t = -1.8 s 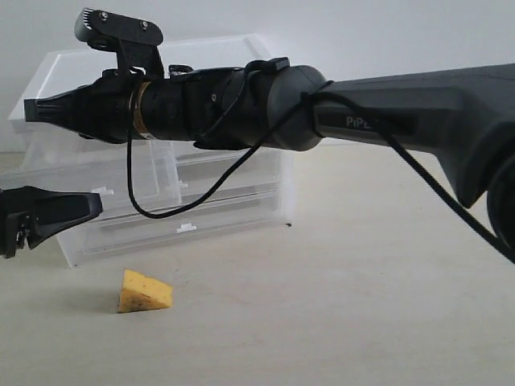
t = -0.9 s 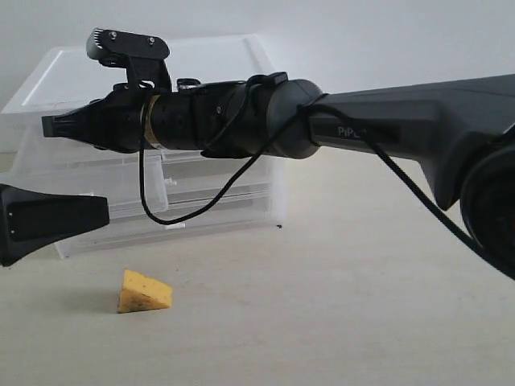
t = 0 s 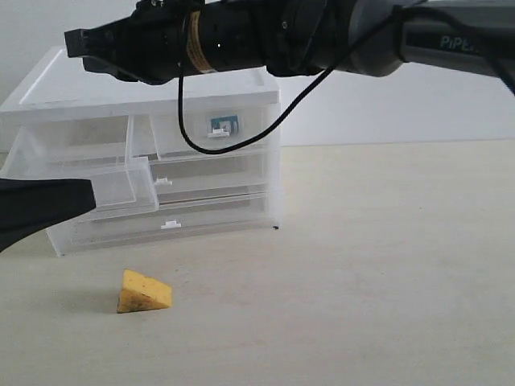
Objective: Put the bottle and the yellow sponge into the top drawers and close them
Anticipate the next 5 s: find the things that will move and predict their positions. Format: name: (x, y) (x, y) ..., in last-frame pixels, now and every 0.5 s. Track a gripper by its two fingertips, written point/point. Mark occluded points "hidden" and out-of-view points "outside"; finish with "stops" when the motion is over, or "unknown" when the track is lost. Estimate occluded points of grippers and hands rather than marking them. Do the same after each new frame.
small clear plastic drawer: (77, 175) (71, 170) (65, 166) (60, 162) stops
white plastic drawer cabinet: (146, 142) (143, 139) (141, 136) stops
white bottle with teal label: (220, 125) (215, 124) (211, 122) (206, 120) stops
robot's left gripper: (88, 195)/(101, 191) outside outside (37, 87)/(38, 85) outside (99, 243)/(101, 245) (139, 237)/(169, 284) (164, 252)/(179, 304) (129, 269)/(138, 322) (124, 266)/(132, 316) (128, 270)/(140, 317)
robot's right gripper: (85, 61)/(85, 61) (144, 61)/(144, 61) (221, 77)/(221, 77) (223, 89)/(223, 89) (214, 95)/(214, 95) (203, 101)/(203, 101) (196, 106)/(196, 106) (188, 111)/(188, 111) (184, 114)/(184, 114) (194, 127)/(194, 127) (194, 127)/(194, 127)

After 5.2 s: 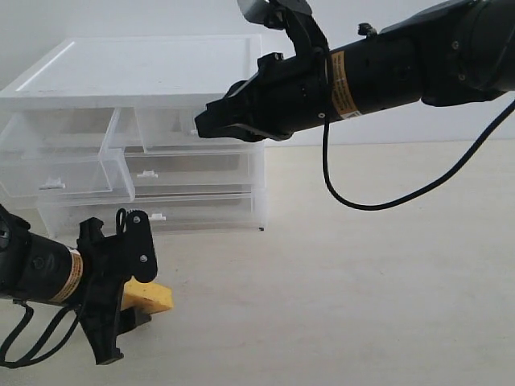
yellow sponge wedge: (146, 295) (143, 277) (160, 234) (93, 181) (60, 135) (57, 145) (82, 175) (100, 179) (125, 180) (131, 180) (141, 181)
small clear plastic drawer: (60, 162) (60, 162) (60, 162) (60, 162) (60, 162) (59, 163) (65, 167) (79, 171) (101, 173) (106, 173) (117, 174)
white plastic drawer cabinet: (138, 133) (138, 133) (138, 133) (138, 133) (138, 133) (138, 133) (143, 134) (156, 136) (176, 137) (180, 137) (189, 137)
white bottle with teal label: (206, 120) (206, 120) (206, 120) (206, 120) (206, 120) (206, 120) (206, 120) hidden hidden (250, 121) (259, 120)
robot's left gripper: (132, 280)/(141, 327) (132, 269)/(136, 296) (156, 229)/(163, 260) (71, 158)/(87, 190) (46, 108)/(64, 140) (46, 113)/(63, 143) outside (21, 90)/(24, 90) (95, 69)/(97, 68) (41, 46)/(43, 45) (69, 101)/(71, 100)
robot's right gripper: (195, 127)/(195, 127) (196, 126)/(196, 126) (197, 125)/(197, 125) (197, 125)/(197, 125) (198, 124)/(198, 124) (199, 124)/(199, 124) (199, 124)/(199, 124) (207, 118)/(207, 118) (209, 119)/(209, 119) (255, 120)/(255, 120) (334, 106)/(334, 106)

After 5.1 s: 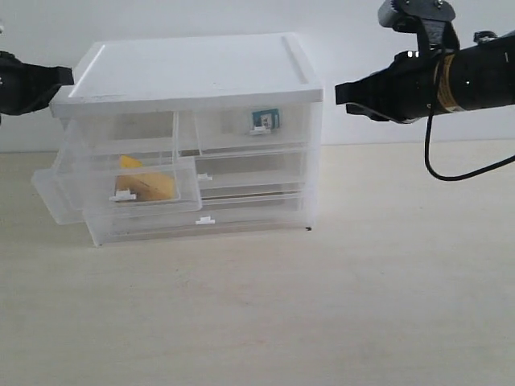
yellow sponge wedge: (144, 181) (157, 181) (170, 181) (183, 181) (175, 182) (176, 180) (177, 178) (173, 175) (170, 173) stops
small clear plastic drawer: (120, 174) (133, 174) (146, 174) (159, 175) (149, 175) (151, 173) (152, 170) (148, 167) (145, 164) stops
white plastic drawer cabinet: (192, 137) (203, 137) (214, 137) (224, 137) (217, 138) (219, 137) stops
white bottle with teal label: (261, 120) (272, 121) (283, 121) (295, 122) (288, 124) (289, 124) (290, 123) (288, 123) stops
robot's left gripper: (77, 93)/(79, 92) (111, 65)/(113, 65) (91, 25)/(93, 24) (72, 117)/(74, 116) (85, 129)/(87, 128) (95, 89)/(97, 87) (89, 87)/(91, 86) (91, 105)/(93, 104) (106, 111)/(108, 110) (101, 100)/(103, 99) (132, 226)/(147, 217)
robot's right gripper: (346, 104)/(346, 104) (347, 138)/(347, 138) (346, 134)/(346, 134) (343, 133)/(343, 133) (337, 134)/(337, 134) (340, 134)/(340, 134) (341, 134)/(341, 134) (341, 134)/(341, 134) (336, 135)/(336, 135) stops

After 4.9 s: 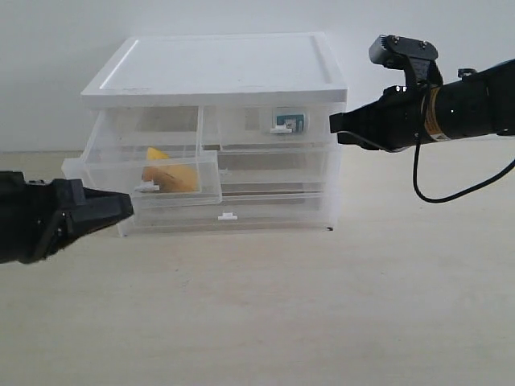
yellow sponge wedge: (169, 172) (169, 172) (166, 152) (170, 132) (173, 125) stops
small clear plastic drawer: (144, 163) (144, 163) (148, 150) (156, 134) (160, 129) stops
robot's left gripper: (121, 211)/(132, 204) (126, 191)/(128, 190) (137, 156)/(139, 155) (137, 127)/(139, 126) (150, 121)/(152, 121) (101, 122)/(103, 121) outside outside outside outside outside
robot's right gripper: (336, 135)/(336, 135) (336, 136)/(336, 136) (336, 136)/(336, 136) (336, 136)/(336, 136) (336, 136)/(336, 136) (346, 110)/(346, 110) outside outside outside outside outside

